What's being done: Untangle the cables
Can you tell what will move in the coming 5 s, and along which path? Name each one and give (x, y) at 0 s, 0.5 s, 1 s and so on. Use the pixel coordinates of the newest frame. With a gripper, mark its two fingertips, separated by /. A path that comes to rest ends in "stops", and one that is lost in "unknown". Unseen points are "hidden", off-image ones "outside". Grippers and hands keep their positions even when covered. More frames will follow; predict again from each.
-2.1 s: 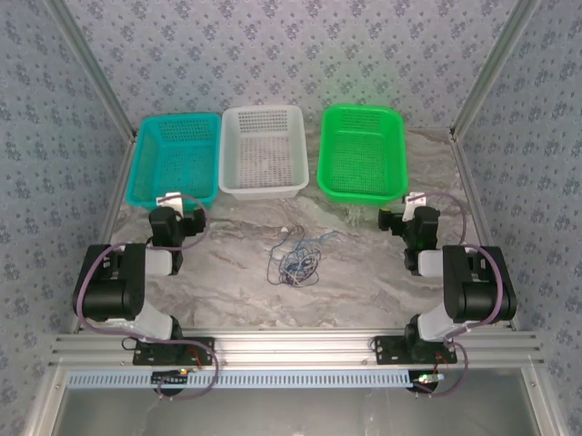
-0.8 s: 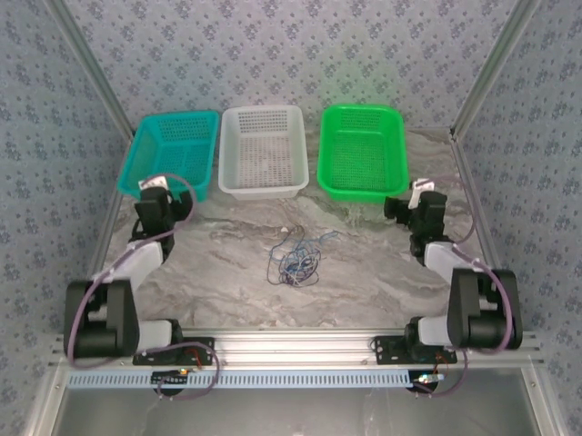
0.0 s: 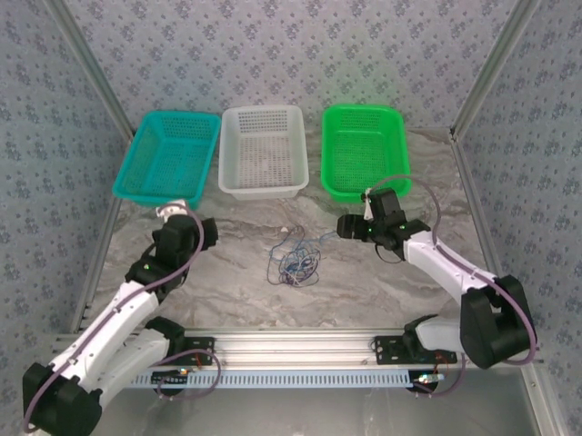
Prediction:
teal plastic basket: (168, 158) (168, 158) (168, 158) (176, 161) (188, 167) (197, 177) stops
white plastic basket: (264, 152) (264, 152) (264, 152) (266, 152) (279, 153) (290, 154) stops
green plastic basket: (365, 153) (365, 153) (367, 153) (397, 172) (397, 177) (392, 178) stops
robot's left gripper: (172, 229)/(205, 221) (173, 191)/(198, 185) (190, 186)/(207, 184) (212, 189)/(216, 189) (225, 198)/(229, 198) (235, 209)/(240, 208) (237, 211)/(259, 213) (292, 229)/(306, 243) (321, 227)/(330, 240) (324, 238)/(329, 245) (322, 235)/(322, 235)
robot's right gripper: (342, 226)/(365, 228) (328, 181)/(353, 183) (324, 181)/(344, 181) (340, 195)/(348, 195) (344, 208)/(350, 208) (341, 214)/(351, 211) (332, 221)/(354, 216) (355, 232)/(378, 235) (361, 245)/(383, 250) (366, 244)/(387, 250) (359, 248)/(380, 252)

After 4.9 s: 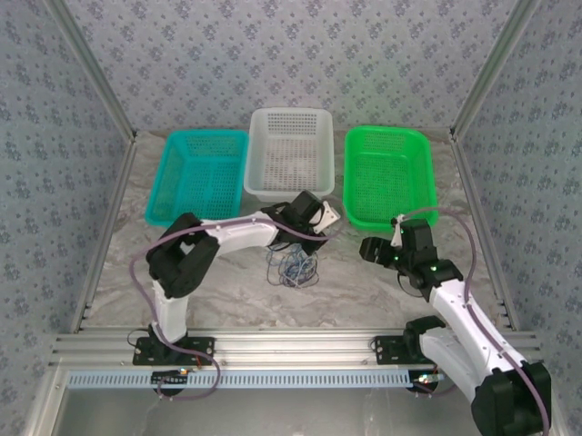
light blue cable: (305, 253) (305, 247) (303, 238) (301, 237) (307, 233) (313, 228) (314, 226) (316, 217) (319, 206) stops
white cable: (298, 264) (299, 265) (299, 265) (299, 265) (300, 265) (302, 264) (302, 263) (307, 255) (313, 243) stops
white cable: (303, 271) (303, 271) (303, 271) (303, 271) (303, 271) (304, 269) (305, 269) (308, 261) (313, 252) stops
dark blue cable: (294, 265) (296, 266) (296, 266) (296, 266) (297, 266) (299, 267) (299, 267) (301, 262) (303, 255) stops
robot's left gripper: (322, 240)/(322, 240) (323, 214)/(323, 214) (318, 203)/(319, 204) (311, 201)/(313, 202) (280, 196)/(299, 204) (275, 215)/(296, 224) (302, 227)/(311, 233) (312, 214)/(312, 214) (313, 179)/(313, 179) (312, 175)/(312, 175) (317, 179)/(317, 179)
robot's right gripper: (364, 246)/(385, 251) (339, 248)/(362, 245) (306, 249)/(330, 241) (297, 229)/(306, 225) (302, 213)/(302, 213) (308, 195)/(309, 195) (308, 183)/(309, 183) (317, 185)/(341, 178) (332, 211)/(361, 202) (322, 238)/(349, 226) (301, 233)/(328, 217)

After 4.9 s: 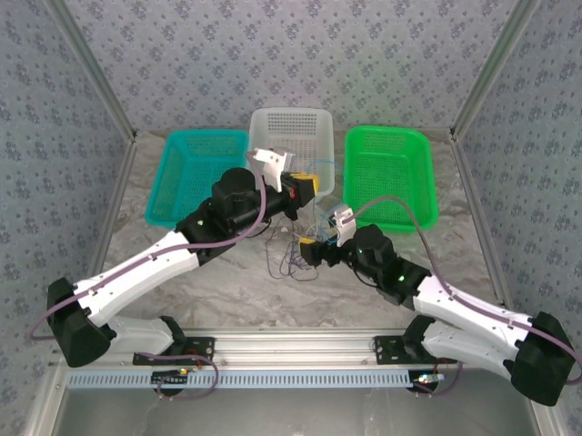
light blue cable: (321, 205) (319, 208) (315, 191) (306, 179) (296, 171) (302, 172) (304, 174) (299, 172) (286, 157) (279, 154) (283, 166)
white cable: (309, 241) (308, 244) (305, 233) (308, 229) (309, 227) (303, 230) (303, 229) (313, 227) (306, 223) (292, 230) (284, 244)
white cable: (311, 252) (311, 252) (308, 250) (312, 253) (320, 257) (315, 262) (314, 265) (316, 268) (317, 268) (311, 268) (305, 269)
dark blue cable: (302, 255) (303, 255) (298, 251) (302, 256) (310, 262) (307, 265) (306, 267) (308, 268) (308, 267) (302, 267) (298, 268)
dark purple cable: (288, 253) (289, 254) (283, 249) (282, 254) (286, 255) (286, 257) (286, 257) (286, 257) (283, 255) (279, 252) (276, 250)
robot's left gripper: (317, 179)/(317, 179) (328, 190)/(328, 190) (317, 163)/(317, 163) (301, 143)/(301, 143) (277, 125)/(277, 125) (290, 140)/(290, 140) (298, 146)/(298, 146) (289, 141)/(289, 141) (263, 115)/(263, 115) (258, 110)/(258, 110) (275, 142)/(275, 142)
robot's right gripper: (302, 239)/(328, 223) (296, 215)/(317, 204) (302, 240)/(316, 233) (317, 259)/(324, 256) (336, 269)/(340, 268) (324, 264)/(346, 257) (305, 254)/(327, 242) (316, 246)/(317, 245) (332, 264)/(333, 264) (328, 266)/(329, 266) (308, 262)/(326, 255)

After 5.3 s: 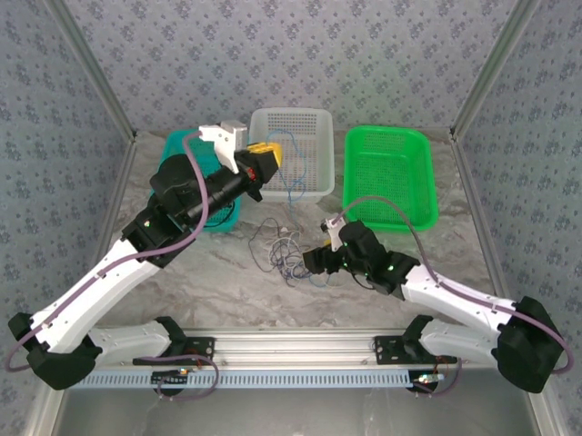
light blue cable: (291, 177) (290, 176) (287, 172) (266, 148) (255, 153) (280, 161) (300, 182) (321, 192) (340, 185) (358, 178) (372, 178)
robot's left gripper: (279, 147)/(279, 147) (280, 145)/(280, 145) (280, 143)/(280, 143) (244, 112)/(244, 112) (240, 101)/(240, 101) (270, 131)/(270, 131) (296, 154)/(296, 154) (311, 182)/(311, 182) (312, 196)/(312, 198) (283, 182)/(308, 199) (274, 199)/(299, 213)
robot's right gripper: (305, 254)/(324, 244) (296, 253)/(312, 245) (295, 247)/(296, 246) (308, 267)/(308, 266) (309, 273)/(318, 268) (313, 227)/(336, 215) (323, 190)/(348, 177) (316, 190)/(337, 171) (321, 188)/(322, 188) (364, 140)/(365, 140) (388, 158)/(389, 158)

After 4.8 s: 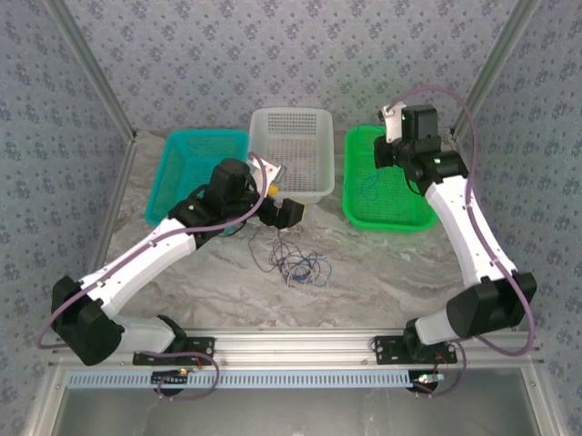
light blue cable: (369, 173) (377, 184) (372, 188) stops
white cable: (294, 262) (294, 262) (294, 262) (294, 262) (294, 262) (303, 252) (303, 246) (303, 243) (306, 236) (314, 243) (310, 223)
robot's left gripper: (278, 191)/(303, 206) (270, 210)/(296, 222) (274, 229)/(296, 240) (286, 258)/(304, 267) (295, 273)/(300, 275) (301, 247)/(301, 247) (304, 233)/(304, 233) (304, 226)/(304, 226) (303, 226)/(303, 226) (318, 236)/(318, 236) (317, 208)/(317, 208)
robot's right gripper: (381, 142)/(382, 142) (393, 166)/(394, 166) (380, 176)/(406, 177) (362, 206)/(388, 204) (367, 211)/(394, 211) (345, 236)/(372, 229) (317, 245)/(341, 230) (311, 245)/(333, 228) (318, 247)/(341, 231) (313, 240)/(337, 230) (314, 246)/(333, 240)

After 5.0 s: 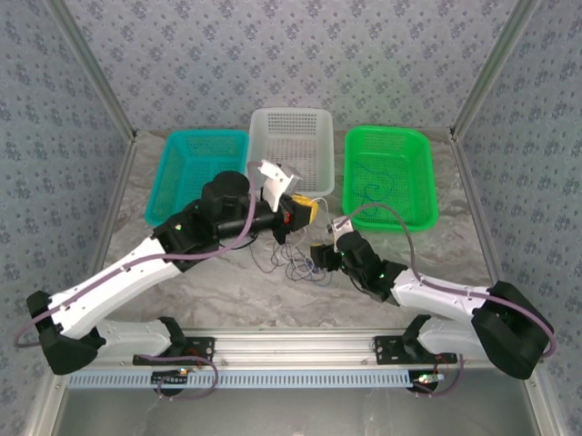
white cable: (310, 223) (297, 188) (285, 173) (270, 173) (218, 180) (204, 187) (214, 195) stops
white cable: (318, 272) (322, 274) (324, 276) (324, 278) (324, 278) (324, 278) (324, 278) (324, 278) (324, 278) (327, 274) (332, 244)
dark blue cable: (306, 269) (300, 267) (292, 265) stops
robot's left gripper: (317, 207)/(317, 207) (285, 164)/(285, 164) (273, 149)/(273, 149) (259, 136)/(259, 136) (191, 140)/(191, 140) (190, 163)/(204, 158) (206, 177)/(235, 174) (263, 223)/(285, 236) (270, 230)/(291, 244) (263, 228)/(286, 242) (263, 224)/(287, 238)
robot's right gripper: (314, 246)/(333, 240) (322, 256)/(340, 252) (321, 265)/(344, 260) (332, 260)/(359, 255) (331, 265)/(358, 259) (335, 270)/(362, 264) (342, 269)/(369, 264) (356, 258)/(378, 259) (339, 280)/(357, 280) (343, 273)/(344, 273) (357, 225)/(357, 225)

